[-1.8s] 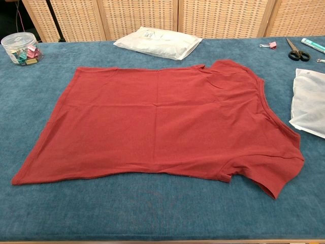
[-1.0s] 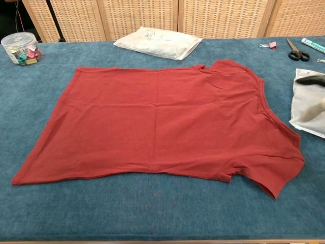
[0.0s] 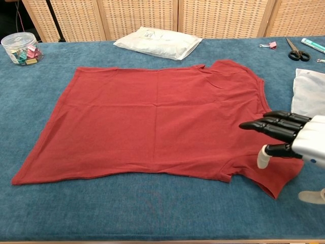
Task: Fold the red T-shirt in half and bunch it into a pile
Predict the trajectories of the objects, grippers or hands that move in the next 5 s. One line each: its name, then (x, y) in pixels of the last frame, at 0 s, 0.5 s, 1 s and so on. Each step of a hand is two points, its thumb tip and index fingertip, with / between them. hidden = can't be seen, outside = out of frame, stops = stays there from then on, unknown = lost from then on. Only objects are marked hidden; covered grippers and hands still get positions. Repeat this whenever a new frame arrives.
left robot hand: outside outside outside outside outside outside (5, 183)/(28, 140) (11, 185)/(33, 144) (22, 184)/(41, 144) (28, 178)/(46, 141) (31, 167)/(46, 146)
right robot hand: (300, 196)/(262, 167) (283, 201)/(249, 173) (275, 193)/(246, 168) (265, 171)/(254, 170) (263, 168)/(255, 169) (265, 166)/(258, 168) (267, 163)/(259, 165) (268, 160)/(260, 163) (268, 160)/(260, 162) (269, 157)/(261, 159) (270, 155)/(262, 157)

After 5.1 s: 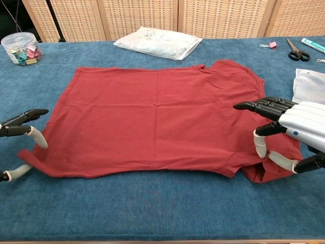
red T-shirt: (161, 123) (161, 122) (161, 122) (160, 125) (159, 136) (159, 157) (160, 173) (161, 185) (163, 181) (165, 162) (168, 145)
left robot hand: (32, 165)/(46, 147) (28, 164)/(40, 154) (28, 161)/(35, 156) (17, 166)/(26, 160) (0, 180)/(6, 174) (0, 206)/(2, 200) (0, 227)/(0, 221) (0, 240)/(0, 238) (0, 221)/(0, 217) (7, 162)/(11, 157) (28, 117)/(34, 113)
right robot hand: (270, 155)/(263, 157) (271, 153)/(263, 155) (272, 154)/(265, 156) (280, 163)/(271, 165) (298, 191)/(290, 194) (317, 229)/(314, 230) (324, 243)/(324, 243) (324, 243)/(324, 243) (324, 229)/(324, 229) (309, 153)/(303, 155) (277, 93)/(269, 96)

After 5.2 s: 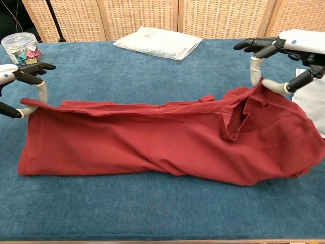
red T-shirt: (170, 139) (175, 127) (172, 121) (172, 121) (170, 125) (170, 125) (170, 125) (170, 125) (170, 125) (169, 125) (155, 121)
left robot hand: (38, 106)/(44, 103) (53, 100)/(58, 97) (61, 100)/(66, 96) (67, 99)/(71, 95) (67, 99)/(80, 67) (50, 96)/(61, 70) (59, 103)/(70, 83) (67, 109)/(77, 93) (68, 111)/(74, 99) (68, 108)/(71, 100) (54, 98)/(58, 90)
right robot hand: (263, 82)/(255, 85) (258, 63)/(251, 66) (258, 64)/(253, 67) (259, 70)/(254, 72) (271, 84)/(250, 41) (316, 80)/(293, 31) (324, 84)/(313, 33) outside outside outside outside

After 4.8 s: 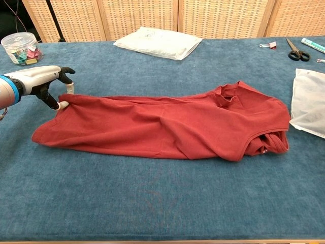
red T-shirt: (169, 125) (134, 115) (63, 104) (30, 102) (40, 102) (61, 102) (71, 101) (82, 101) (87, 102) stops
left robot hand: (68, 104)/(71, 96) (35, 90)/(38, 82) outside outside outside (10, 64)/(17, 55) (56, 61)/(62, 53) (93, 64)/(99, 56) (116, 71)/(121, 64) (117, 72)/(130, 37) (79, 74)/(93, 40)

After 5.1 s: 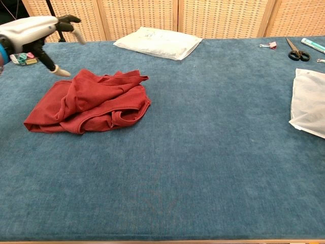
left robot hand: (70, 75)/(84, 43) (63, 87)/(73, 64) (68, 90)/(78, 71) (71, 89)/(81, 76) (74, 85)/(83, 79) (75, 76)/(84, 71) (85, 79)/(94, 76) (97, 93)/(107, 93) (102, 109)/(110, 111) (107, 123)/(148, 101) (109, 93)/(142, 49)

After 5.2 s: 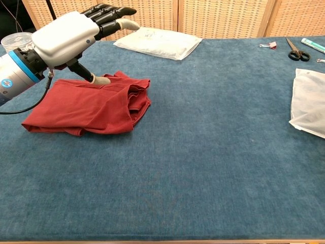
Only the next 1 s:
left robot hand: (110, 81)/(139, 28) (116, 99)/(148, 55) (138, 107)/(171, 66)

